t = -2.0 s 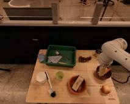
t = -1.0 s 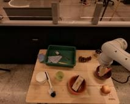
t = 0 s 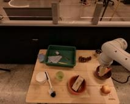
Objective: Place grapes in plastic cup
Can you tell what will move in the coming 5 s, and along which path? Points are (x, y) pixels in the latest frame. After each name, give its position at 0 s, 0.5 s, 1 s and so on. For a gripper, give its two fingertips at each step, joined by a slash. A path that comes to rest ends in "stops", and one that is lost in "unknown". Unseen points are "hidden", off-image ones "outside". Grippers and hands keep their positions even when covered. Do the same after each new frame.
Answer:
robot's right gripper: (102, 76)/(98, 61) (102, 76)/(98, 61) (101, 74)/(98, 60) (102, 71)/(98, 58) (99, 69)/(95, 57) (94, 67)/(89, 55) (90, 66)/(86, 55) (89, 67)/(86, 56) (88, 68)/(85, 57) stops

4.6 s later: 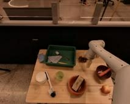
bunch of dark red grapes: (85, 59) (85, 59) (85, 59) (85, 59) (85, 60) (85, 58) (85, 56) (83, 55) (79, 55) (78, 54) (73, 54)
robot's right gripper: (88, 68)/(85, 58) (88, 68)/(85, 57) (88, 67)/(85, 57) (87, 66)/(85, 59) (87, 63)/(86, 62) (86, 61)/(86, 60) (87, 58)/(86, 57) (84, 57)/(83, 56) (81, 56)/(81, 56) (81, 56)/(80, 56) (75, 55)/(75, 54)

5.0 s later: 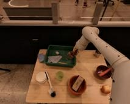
bunch of dark red grapes: (73, 54) (68, 58) (64, 61) (62, 63) (60, 65) (58, 67) (58, 71) (58, 74) (59, 75) (59, 76) (57, 81)
green plastic cup: (60, 76) (60, 76) (60, 76) (60, 76) (60, 76) (60, 76) (60, 76) (60, 76) (59, 77) (59, 78) (59, 80)
robot's right gripper: (75, 55)/(75, 54) (69, 59)/(68, 59) (66, 61)/(66, 61) (66, 61)/(66, 61) (62, 64)/(61, 64) (59, 69)/(58, 69) (59, 72)/(58, 72) (60, 74)/(59, 74) (62, 76)/(58, 75) (66, 76)/(54, 75) (67, 75)/(53, 74)

